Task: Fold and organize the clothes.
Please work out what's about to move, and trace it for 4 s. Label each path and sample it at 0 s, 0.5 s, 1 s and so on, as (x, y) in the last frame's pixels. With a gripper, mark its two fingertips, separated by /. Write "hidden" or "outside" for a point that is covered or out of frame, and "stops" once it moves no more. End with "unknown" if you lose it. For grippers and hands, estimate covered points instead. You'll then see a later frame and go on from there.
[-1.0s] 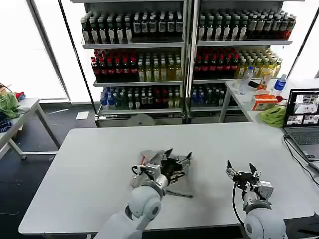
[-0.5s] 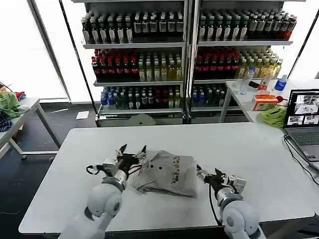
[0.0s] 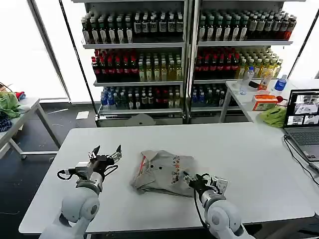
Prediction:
folded gray shirt: (164, 174) (171, 172) (180, 169) (190, 166) stops
robot's left gripper: (104, 146)/(121, 146) (94, 146)/(112, 145) (93, 148)/(111, 146) (90, 149)/(108, 147) (93, 152)/(111, 150) (90, 150)/(108, 147) (86, 148)/(105, 146) stops
robot's right gripper: (186, 172)/(194, 173) (189, 174)/(189, 174) (206, 163)/(206, 163) (209, 155)/(225, 151) (206, 147)/(223, 143) (226, 142)/(245, 141) (248, 144)/(269, 144) (252, 146)/(274, 147) (253, 147)/(275, 148)

